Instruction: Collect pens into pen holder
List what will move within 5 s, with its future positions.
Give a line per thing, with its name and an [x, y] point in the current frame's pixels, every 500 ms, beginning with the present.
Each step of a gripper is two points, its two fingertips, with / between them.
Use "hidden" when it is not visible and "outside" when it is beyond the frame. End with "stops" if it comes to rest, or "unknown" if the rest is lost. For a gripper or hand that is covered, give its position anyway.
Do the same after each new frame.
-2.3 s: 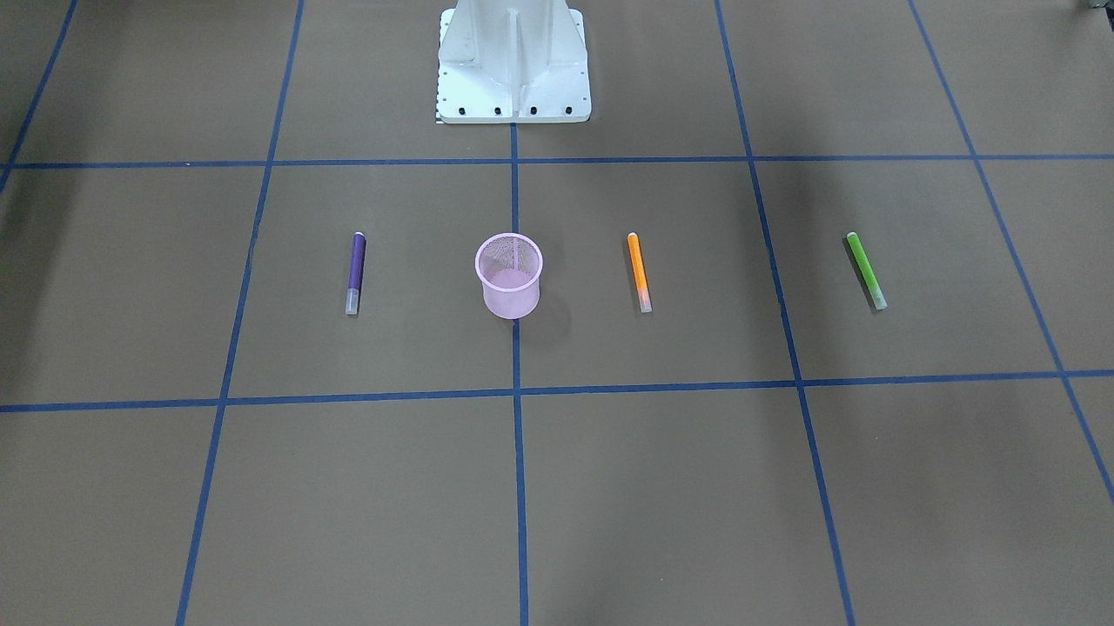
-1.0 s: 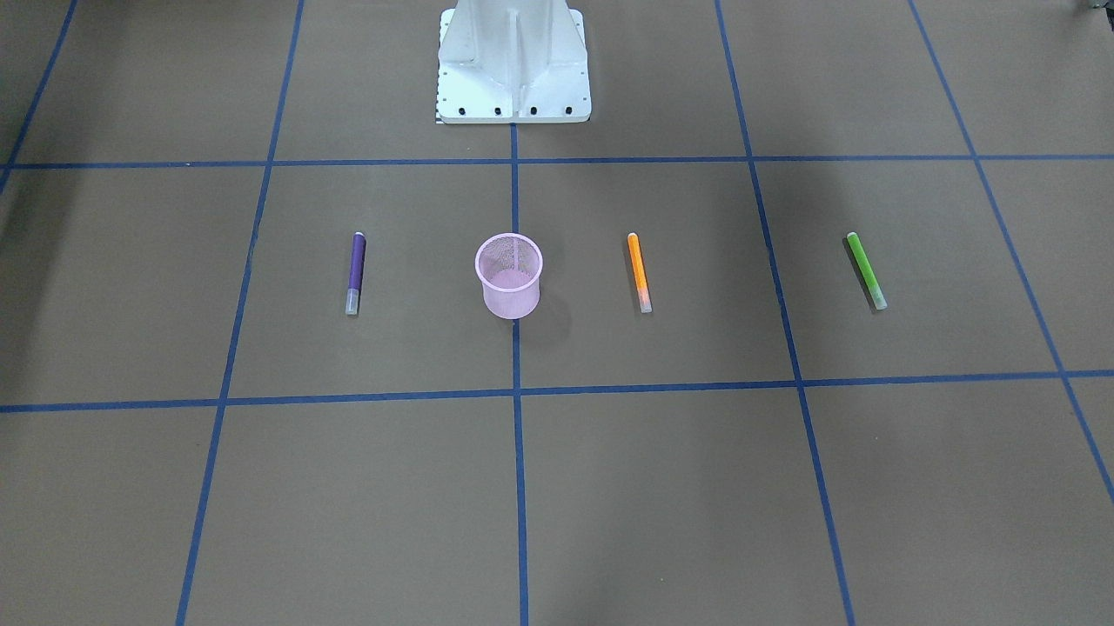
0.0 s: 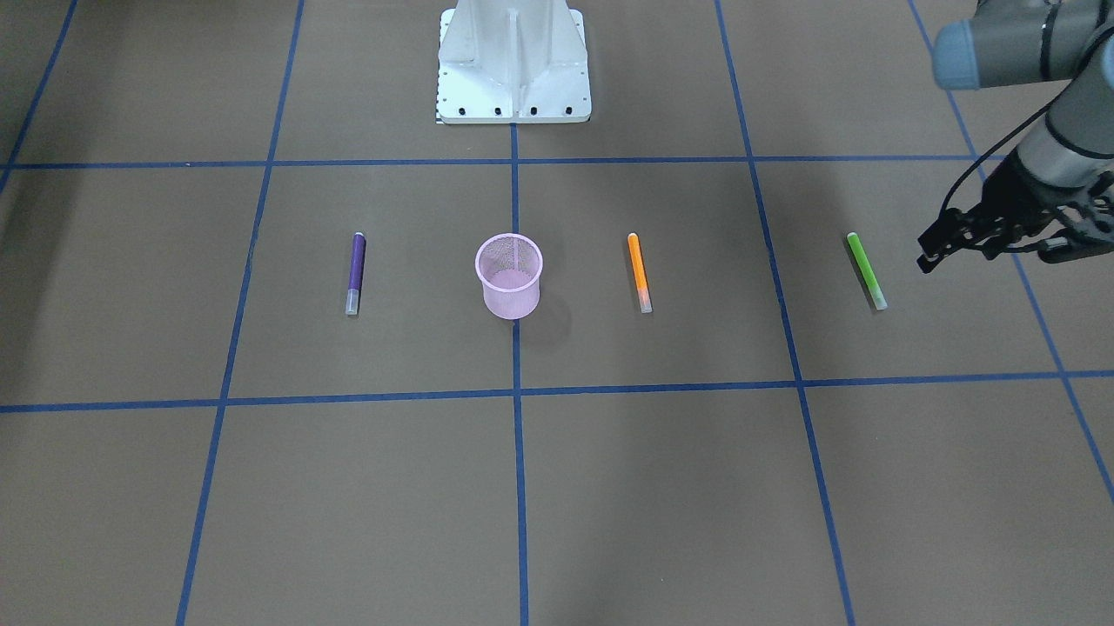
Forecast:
robot's left gripper: [985, 256]/[927, 267] [922, 286]/[867, 294] [904, 292]/[851, 299] [902, 288]/[855, 295] [895, 287]/[853, 293] [889, 287]/[853, 292] [886, 288]/[857, 292] [883, 288]/[861, 291] [880, 288]/[860, 291] [875, 289]/[865, 290] [872, 282]/[862, 284]

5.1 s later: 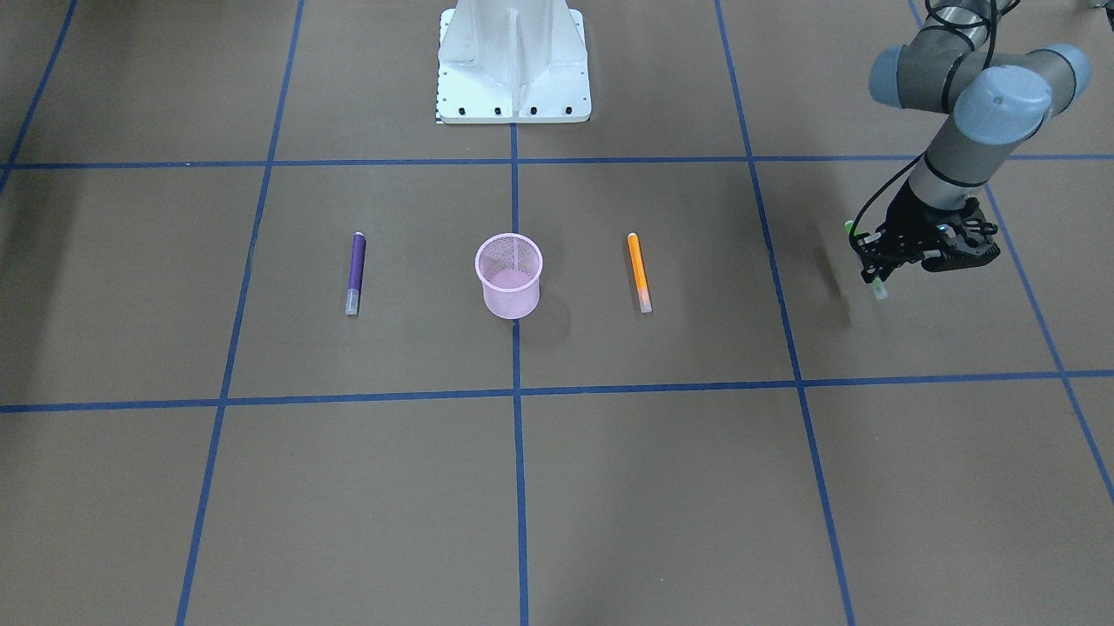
green pen: [865, 259] [860, 264] [822, 277] [712, 284] [605, 289] [594, 289] [583, 290] stops
robot's left gripper: [871, 280]/[862, 282] [875, 282]/[864, 283] [847, 298]/[835, 299] [742, 301]/[729, 300] [615, 305]/[601, 302] [587, 305]/[574, 303] stops

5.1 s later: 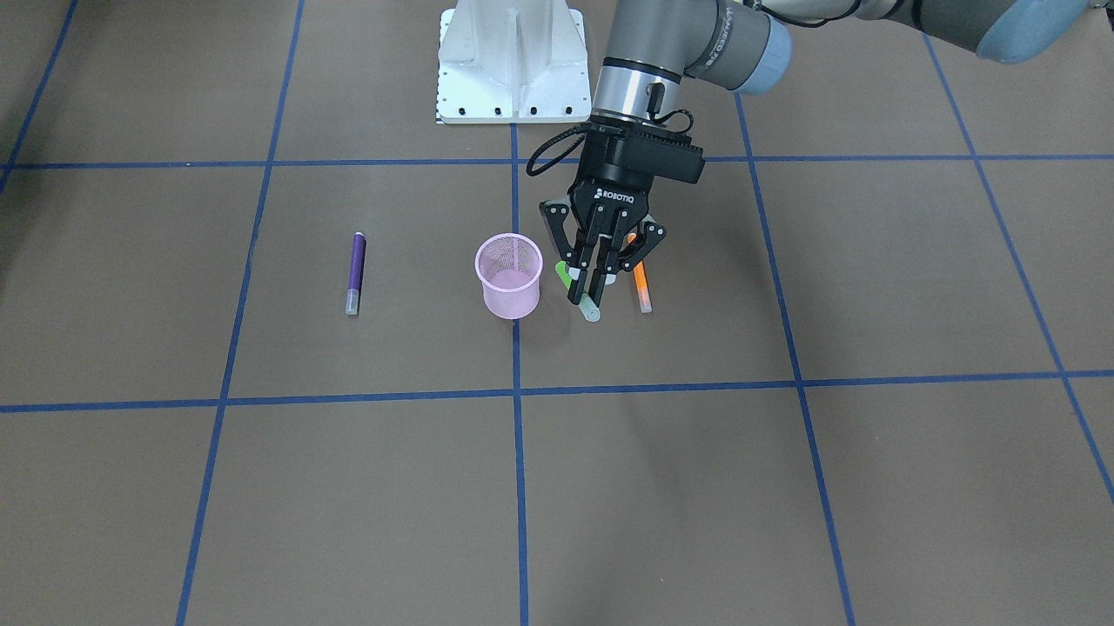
green pen: [578, 290] [571, 287] [556, 280] [540, 273] [531, 270] [524, 270] [519, 270] [514, 271] [512, 274] stops
robot's left gripper: [588, 307]/[574, 305] [586, 305]/[572, 303] [555, 282]/[542, 280] [547, 286]/[534, 284] [533, 280]/[520, 277] [524, 277]/[512, 275] [514, 272]/[501, 269] [513, 281]/[501, 278] [507, 287]/[490, 283] [532, 278]/[467, 261] [595, 295]/[527, 287]

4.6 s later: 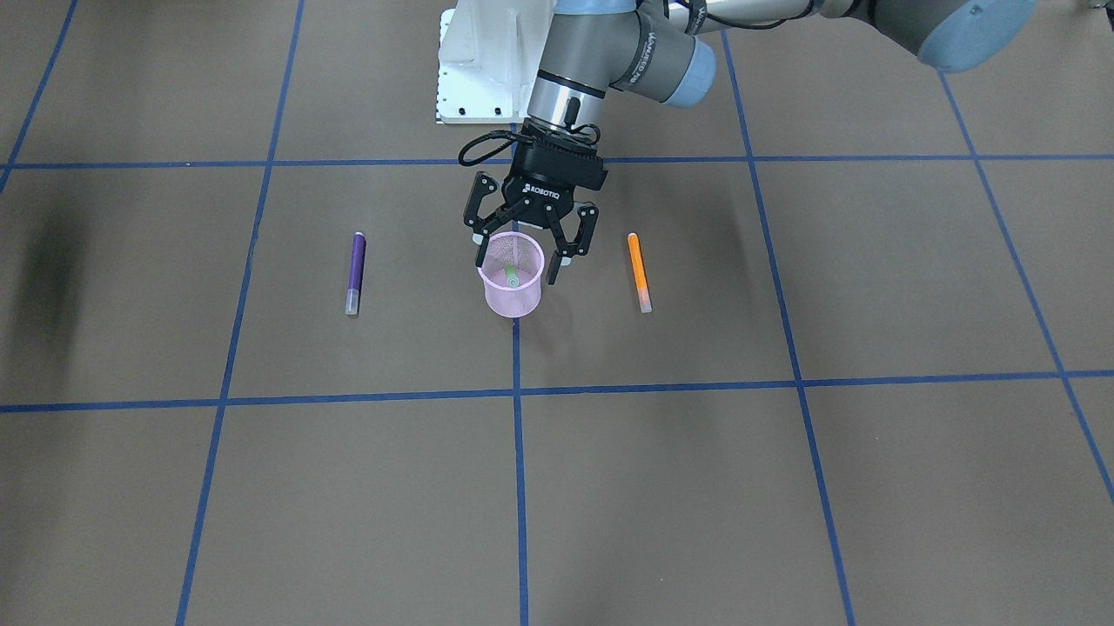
yellow pen: hidden hidden hidden hidden [250, 342] [298, 320] [345, 298] [386, 279] [397, 276] [407, 273] [418, 268]
robot's left gripper: [538, 281]/[473, 264] [621, 292]/[552, 289] [666, 271]/[603, 276] [667, 269]/[609, 275] [659, 286]/[602, 290] [657, 289]/[606, 293] [657, 291]/[609, 295] [657, 292]/[611, 296] [656, 296]/[618, 300] [652, 297]/[623, 300] [641, 297]/[631, 298]
robot's right gripper: outside outside [3, 375]/outside [160, 362]/[146, 374] [252, 346]/[239, 357] [301, 321]/[290, 333] [362, 296]/[352, 308] [394, 278]/[385, 289] [411, 273]/[401, 284] [417, 271]/[408, 282] [418, 269]/[409, 280]

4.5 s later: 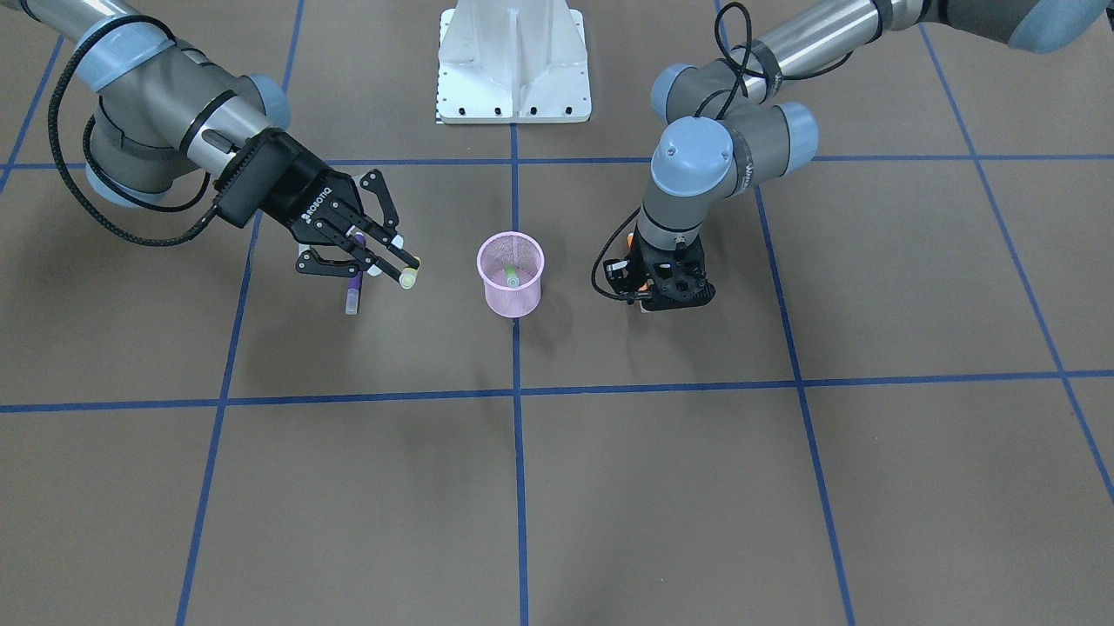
orange pen: [639, 273] [645, 263] [652, 254] [667, 255] [679, 258] [682, 259] [682, 262] [681, 264] [669, 271] [643, 282] [633, 283]
yellow pen: [407, 273] [418, 268] [428, 263] [467, 258] [499, 258] [513, 265] [512, 269] stops
robot's left gripper: [652, 297]/[623, 300] [641, 297]/[631, 298] [650, 284]/[639, 285] [681, 284]/[669, 285] [689, 288]/[677, 289] [691, 289]/[679, 290] [692, 291]/[680, 291] [692, 293]/[679, 294] [666, 301]/[652, 300] [645, 310]/[630, 306] [616, 301]/[603, 295]
robot's right gripper: [417, 271]/[408, 282] [418, 269]/[409, 280] [432, 262]/[423, 273] [484, 246]/[475, 257] [520, 266]/[511, 276] [524, 259]/[516, 269] [528, 251]/[521, 261] [538, 230]/[505, 273] [509, 248]/[462, 305] [402, 278]/[346, 333] [297, 271]/[236, 300]

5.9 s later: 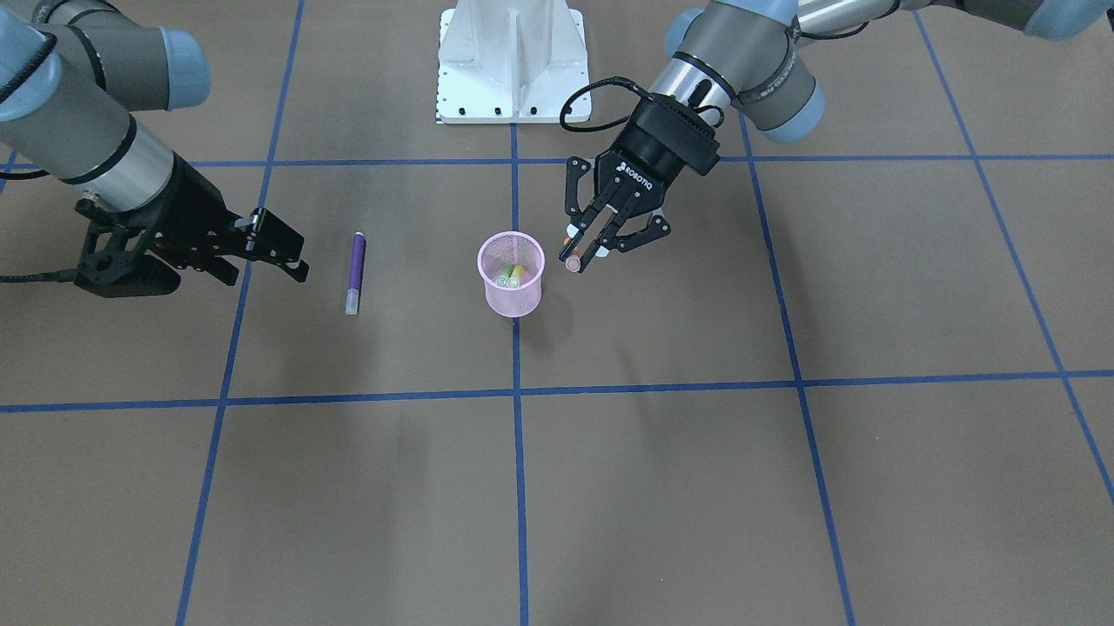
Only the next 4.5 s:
robot's right gripper: [323, 277]/[256, 278] [360, 276]/[297, 271] [361, 282]/[298, 281] [368, 279]/[307, 279] [366, 280]/[310, 283] [361, 282]/[319, 284] [362, 283]/[321, 286] [366, 286]/[325, 289] [365, 287]/[328, 291] [364, 288]/[337, 290]

